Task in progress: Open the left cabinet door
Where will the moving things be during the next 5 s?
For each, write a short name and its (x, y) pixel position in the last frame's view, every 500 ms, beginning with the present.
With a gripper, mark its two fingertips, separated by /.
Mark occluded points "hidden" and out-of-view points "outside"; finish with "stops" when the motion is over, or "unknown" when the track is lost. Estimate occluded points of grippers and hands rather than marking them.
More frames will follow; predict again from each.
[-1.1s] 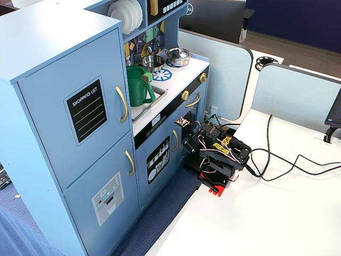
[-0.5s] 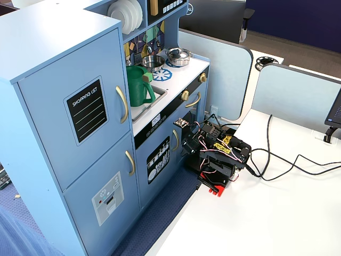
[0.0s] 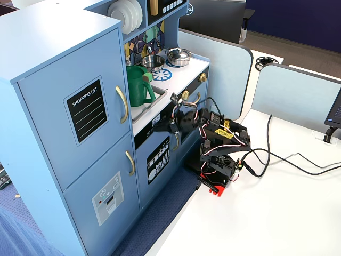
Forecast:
blue cabinet door with shopping list: (82, 106) (82, 106) (83, 107) (87, 110) (93, 113) (93, 113) (93, 113) (97, 119) (102, 128) (103, 131) (103, 131)
black robot gripper: (153, 127)/(152, 130) (134, 109)/(133, 118) (126, 108)/(125, 120) (125, 115)/(127, 130) (138, 116)/(141, 130) (153, 102)/(150, 111) (142, 106)/(141, 115) (138, 121)/(140, 133) (142, 139)/(147, 151) (151, 142)/(155, 151) (165, 133)/(165, 138)

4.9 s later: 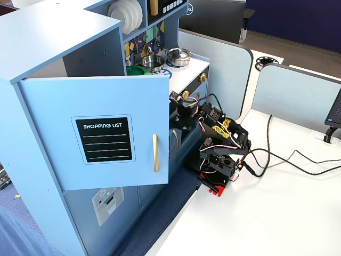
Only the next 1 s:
black robot gripper: (159, 130)/(160, 135) (186, 147)/(184, 149) (185, 148)/(184, 150)

